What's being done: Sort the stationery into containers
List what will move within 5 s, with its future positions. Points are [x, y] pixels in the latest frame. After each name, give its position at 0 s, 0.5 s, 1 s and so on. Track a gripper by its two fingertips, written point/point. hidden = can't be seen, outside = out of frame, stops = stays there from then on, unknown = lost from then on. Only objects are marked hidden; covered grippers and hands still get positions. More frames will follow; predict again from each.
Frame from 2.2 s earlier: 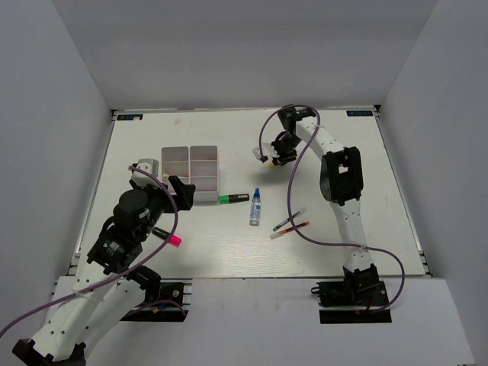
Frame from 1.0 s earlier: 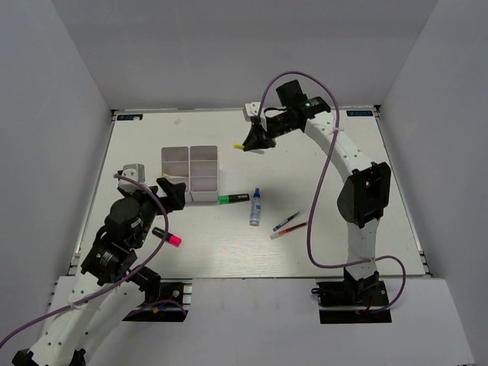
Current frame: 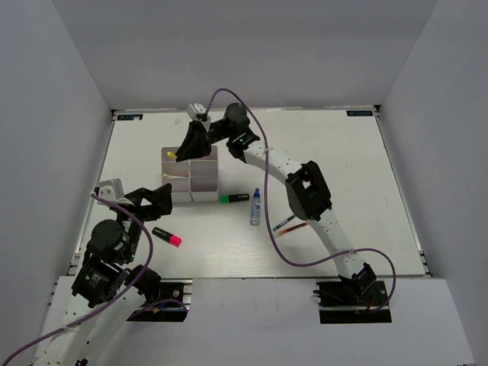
yellow-capped white pen: [181, 160] [175, 159] [178, 170] [175, 174] [175, 175] [175, 175] [175, 175] [175, 175] [175, 175] hidden [175, 175]
pink and black highlighter: [167, 236] [167, 236] [167, 236] [167, 236] [167, 236] [167, 236] [168, 236] [170, 234] [177, 224] [197, 179] hidden
robot's left gripper: [144, 187]/[169, 183] [144, 187]/[169, 183] [145, 186]/[169, 183] [155, 188]/[175, 183] [177, 216]/[192, 206] [169, 224]/[180, 213] [160, 241]/[174, 227] [166, 238]/[174, 229] [175, 227]/[181, 221] [195, 180]/[202, 178] [194, 158]/[202, 157]
robot's right gripper: [175, 158]/[174, 157] [168, 157]/[168, 156] [169, 161]/[168, 153] [177, 150]/[178, 138] [271, 123]/[272, 122] [285, 163]/[289, 159] [288, 169]/[293, 164] [292, 175]/[297, 170] [295, 175]/[299, 170] [294, 178]/[296, 174] [293, 185]/[295, 182]

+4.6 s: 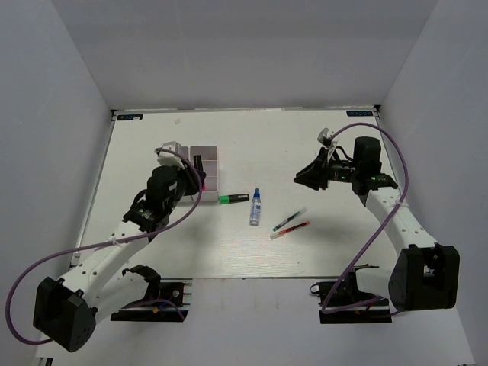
clear bottle with blue cap: [255, 207] [255, 207] [255, 207] [255, 207] [255, 207] [255, 207] [255, 207] [255, 207] [255, 207] [255, 207] [267, 212]
robot's left gripper: [196, 174]/[204, 173] [193, 158]/[201, 156] [197, 155]/[204, 152] [201, 163]/[207, 158] [202, 167]/[208, 163] [203, 169]/[216, 160] [191, 162]/[210, 157] [161, 188]/[186, 186] [159, 191]/[186, 190] stops
robot's right gripper: [294, 178]/[296, 174] [293, 186]/[294, 182] [292, 186]/[294, 182] [292, 186]/[294, 182] [292, 186]/[294, 181] [292, 188]/[294, 182] [280, 207]/[278, 194] [241, 203]/[239, 185] [229, 201]/[229, 185] [228, 203]/[228, 193] [237, 209]/[236, 202]

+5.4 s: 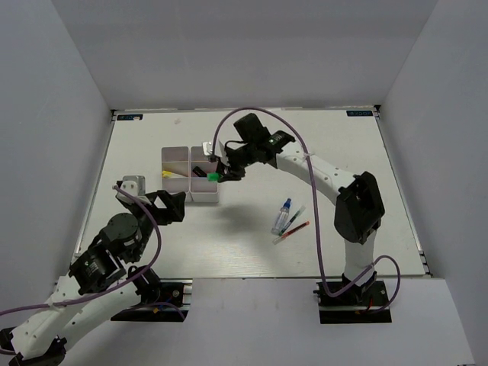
green and black highlighter: [223, 176] [196, 169] [195, 168] [200, 166] [204, 173] hidden [204, 173] stops
robot's left gripper: [157, 191]/[183, 191] [152, 192]/[178, 191] [152, 192]/[178, 191] [152, 192]/[178, 191] [158, 191]/[184, 191] [226, 188]/[232, 190] [267, 192]/[283, 201] [281, 203]/[294, 212] [279, 206]/[290, 213] [275, 209]/[284, 215] [276, 211]/[283, 216]
robot's right gripper: [217, 182]/[216, 174] [189, 173]/[188, 166] [187, 171]/[186, 165] [193, 170]/[191, 163] [195, 175]/[192, 165] [249, 142]/[249, 142] [301, 162]/[308, 158] [322, 162]/[322, 161] [324, 165]/[325, 165] [324, 168]/[327, 167] [323, 171]/[328, 169]

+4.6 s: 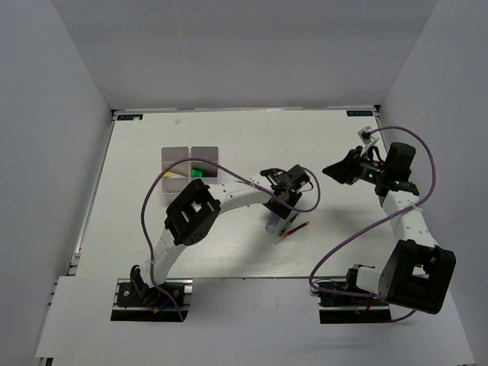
clear bottle with blue cap: [277, 216] [272, 214] [249, 207] hidden [185, 169] [176, 171] [175, 177] hidden hidden hidden hidden
robot's left gripper: [273, 210]/[283, 217] [274, 211]/[282, 216] [241, 191]/[251, 192] [172, 171]/[181, 164] [170, 172]/[178, 166] [163, 174]/[170, 167] [163, 177]/[169, 169] [158, 180]/[169, 167] [165, 167]/[186, 150] [208, 169]/[233, 173] [197, 186]/[221, 195]
robot's right gripper: [323, 169]/[327, 167] [322, 173]/[330, 168] [322, 176]/[332, 166] [320, 180]/[329, 170] [320, 183]/[328, 172] [319, 185]/[327, 175] [319, 187]/[327, 176] [319, 189]/[324, 176] [304, 197]/[305, 181] [298, 199]/[298, 182] [287, 210]/[284, 205]

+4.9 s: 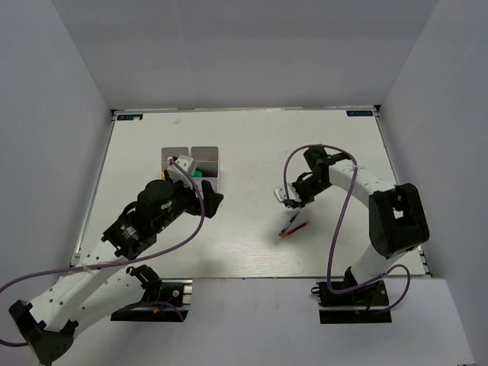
thin green pen: [292, 220] [292, 220] [292, 220] [291, 223] [267, 199] [222, 166] [204, 173] [198, 176] [196, 181] [200, 191] hidden
robot's left gripper: [198, 186]/[222, 195] [194, 190]/[218, 200] [194, 190]/[218, 201] [192, 191]/[215, 201] [176, 186]/[201, 194] [161, 186]/[187, 192] [163, 185]/[189, 192] [164, 186]/[190, 193] [167, 185]/[192, 193] [186, 185]/[205, 194] [246, 186]/[258, 194]
robot's right gripper: [288, 207]/[285, 202] [288, 224]/[283, 218] [289, 230]/[284, 224] [286, 228]/[285, 226] [263, 205]/[262, 204] [210, 163]/[210, 161] [197, 172]/[196, 171] [189, 175]/[189, 174] [188, 174]/[187, 170] [196, 169]/[196, 167] [288, 131]/[300, 125]

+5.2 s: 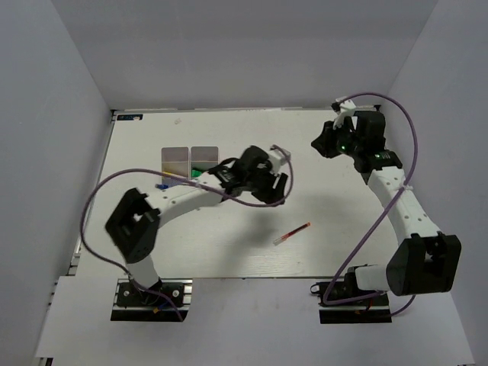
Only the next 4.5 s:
thin orange pen: [291, 233] [291, 233] [289, 233] [273, 233] [235, 196] hidden hidden hidden [200, 190] [200, 190]
robot's left gripper: [272, 193]/[284, 202] [293, 221]/[303, 232] [295, 223]/[299, 228] [281, 227]/[282, 228] [238, 180]/[240, 181] [221, 153]/[223, 153] [213, 152]/[215, 153] [212, 163]/[214, 164] [200, 159]/[224, 167] [202, 133]/[228, 140]
robot's right gripper: [312, 143]/[315, 142] [339, 143]/[340, 143] [343, 147]/[345, 147] [339, 152]/[350, 150] [335, 159]/[345, 155] [333, 163]/[342, 158] [332, 164]/[341, 159] [332, 165]/[340, 160] [331, 167]/[340, 161] [331, 167]/[344, 160]

